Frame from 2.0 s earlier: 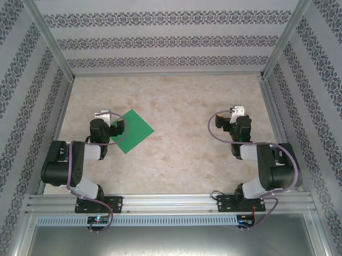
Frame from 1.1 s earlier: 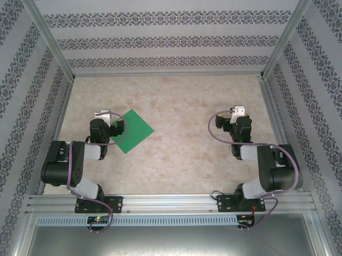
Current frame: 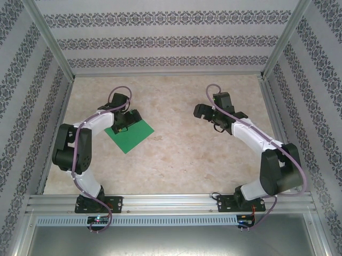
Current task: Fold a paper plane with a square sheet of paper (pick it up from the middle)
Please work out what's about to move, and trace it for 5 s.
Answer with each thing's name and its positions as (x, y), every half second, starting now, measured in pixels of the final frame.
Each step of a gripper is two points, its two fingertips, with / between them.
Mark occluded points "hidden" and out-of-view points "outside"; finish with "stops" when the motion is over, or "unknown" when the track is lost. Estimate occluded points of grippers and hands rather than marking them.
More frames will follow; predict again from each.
green paper sheet: (129, 131) (141, 130) (173, 136) (173, 137) (173, 137) (178, 139) (183, 141) (183, 141) (184, 141) (180, 139) (167, 134)
robot's left gripper: (122, 128)/(137, 120) (138, 130)/(154, 122) (170, 135)/(184, 128) (134, 117)/(147, 106) (124, 126)/(138, 114) (125, 127)/(138, 115) (125, 127)/(138, 115) (126, 128)/(139, 116) (126, 128)/(139, 116) (129, 131)/(142, 119) (136, 131)/(146, 120)
robot's right gripper: (198, 111)/(215, 116) (195, 112)/(212, 117) (203, 116)/(218, 122) (176, 129)/(192, 128) (164, 136)/(180, 131) (170, 140)/(187, 138) (173, 138)/(190, 135) (173, 141)/(191, 139) (175, 140)/(190, 139) (175, 137)/(182, 138) (157, 125)/(162, 127)

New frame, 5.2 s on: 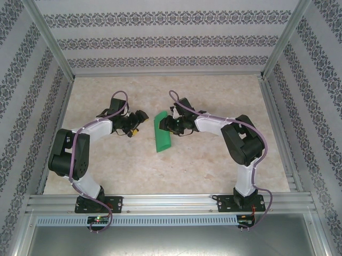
robot's left gripper: (139, 130)/(148, 120) (149, 132)/(156, 125) (155, 132)/(159, 127) (159, 130)/(161, 127) (161, 127)/(162, 126) (161, 127)/(161, 127) (159, 130)/(160, 130) (159, 132)/(159, 131) (148, 128)/(155, 123) (140, 130)/(148, 124) (142, 133)/(150, 128)
robot's right gripper: (160, 128)/(166, 130) (164, 131)/(172, 133) (165, 130)/(173, 133) (164, 129)/(172, 133) (166, 129)/(173, 133) (167, 129)/(174, 134) (168, 128)/(175, 132) (171, 132)/(176, 135) stops

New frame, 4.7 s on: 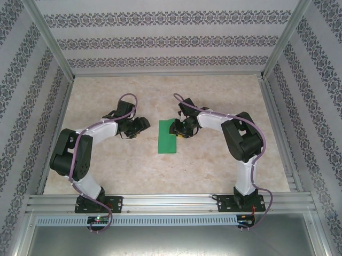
robot's left gripper: (140, 132)/(148, 127) (143, 134)/(151, 129) (157, 134)/(159, 133) (164, 135)/(164, 135) (163, 136)/(163, 136) stops
robot's right gripper: (172, 134)/(178, 136) (172, 134)/(178, 136) (172, 135)/(178, 137) (172, 135)/(178, 137) (172, 134)/(178, 136) (176, 129)/(183, 132) (170, 132)/(170, 132) (169, 134)/(169, 134) (170, 136)/(170, 136) (182, 135)/(182, 135) (168, 133)/(168, 133)

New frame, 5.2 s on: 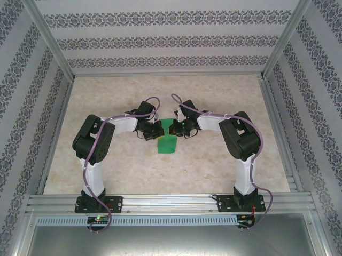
robot's right gripper: (171, 134)/(171, 134) (180, 128)/(180, 128) (170, 130)/(170, 130) (183, 122)/(183, 122) (169, 126)/(169, 126) (185, 115)/(185, 115) (172, 131)/(172, 131) (172, 141)/(172, 141) (178, 147)/(178, 147) (170, 144)/(170, 144) (175, 152)/(175, 152)

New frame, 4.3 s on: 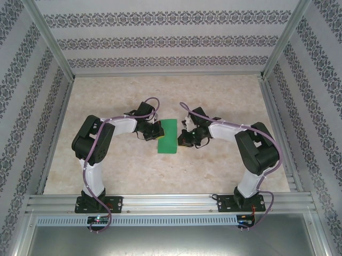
green paper sheet: (167, 137) (165, 138) (162, 140) (160, 142) (159, 142) (159, 142) (159, 142) (159, 143) (160, 143) (160, 143) (163, 143)
robot's left gripper: (162, 139)/(163, 139) (162, 139)/(163, 139) (162, 139)/(162, 138) (155, 143)/(155, 143) (162, 135)/(164, 134) (166, 136)/(167, 136) (167, 135)/(168, 135) (167, 137)/(167, 136) (167, 137)/(167, 137) (166, 136)/(167, 135) (154, 129)/(156, 128)
robot's right gripper: (178, 145)/(178, 145) (170, 148)/(170, 148) (180, 152)/(180, 152) (166, 138)/(166, 138) (170, 139)/(170, 139) (168, 144)/(168, 144) (167, 143)/(167, 143) (165, 145)/(165, 145) (170, 155)/(170, 155) (173, 151)/(173, 151) (162, 131)/(162, 131)

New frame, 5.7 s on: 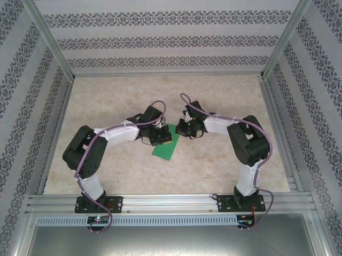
robot's left gripper: (171, 141)/(171, 141) (173, 149)/(173, 149) (172, 149)/(172, 149) (172, 149)/(172, 149) (172, 149)/(172, 149) (172, 149)/(172, 149) (172, 149)/(172, 149) (173, 151)/(173, 151) (169, 152)/(170, 151) (136, 137)/(148, 128) (133, 142)/(147, 132)
robot's right gripper: (176, 133)/(176, 133) (175, 139)/(175, 139) (177, 136)/(177, 136) (188, 122)/(188, 122) (176, 133)/(176, 133) (183, 125)/(183, 125) (176, 135)/(176, 135) (173, 129)/(173, 129) (174, 129)/(174, 129) (166, 131)/(174, 131) (165, 135)/(175, 134)

